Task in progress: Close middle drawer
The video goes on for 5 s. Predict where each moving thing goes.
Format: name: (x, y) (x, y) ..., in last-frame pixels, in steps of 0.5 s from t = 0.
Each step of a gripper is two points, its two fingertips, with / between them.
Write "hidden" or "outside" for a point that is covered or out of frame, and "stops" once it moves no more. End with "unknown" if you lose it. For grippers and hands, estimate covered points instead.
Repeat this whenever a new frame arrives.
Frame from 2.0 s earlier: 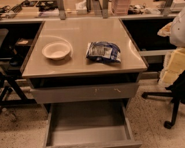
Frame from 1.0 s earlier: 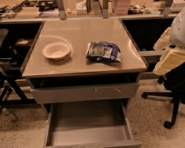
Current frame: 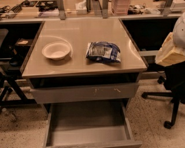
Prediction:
robot gripper: (156, 59)/(157, 63) (170, 84)/(172, 88) (179, 121)/(181, 127) (173, 130)/(176, 135) (168, 140)/(171, 143) (164, 146)/(167, 147) (162, 147)/(164, 147) (153, 147)/(156, 147) (146, 147)/(149, 147) (140, 147)/(143, 147) (134, 147)/(136, 147)

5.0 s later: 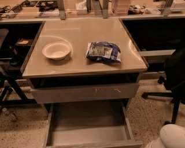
gray wooden drawer: (88, 125) (88, 125) (88, 125) (88, 125) (88, 125) (88, 124) (88, 122) (88, 116) (87, 113) (87, 112) (87, 109)
robot gripper: (134, 147)/(136, 147) (131, 147)/(133, 147) (127, 147)/(129, 147) (124, 147)/(126, 147) (122, 147)/(124, 147) (119, 147)/(121, 147) (118, 145)/(119, 147) (115, 136)/(117, 139) (113, 131)/(115, 134) (113, 129)/(114, 132) (111, 124)/(113, 127)

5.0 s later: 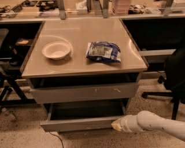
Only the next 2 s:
gray wooden drawer: (87, 109) (87, 106) (86, 104) (86, 102) (86, 101)
robot gripper: (111, 124)/(113, 127) (112, 119)/(113, 122) (111, 116)/(112, 119) (111, 114)/(112, 116) (110, 113)/(112, 116)

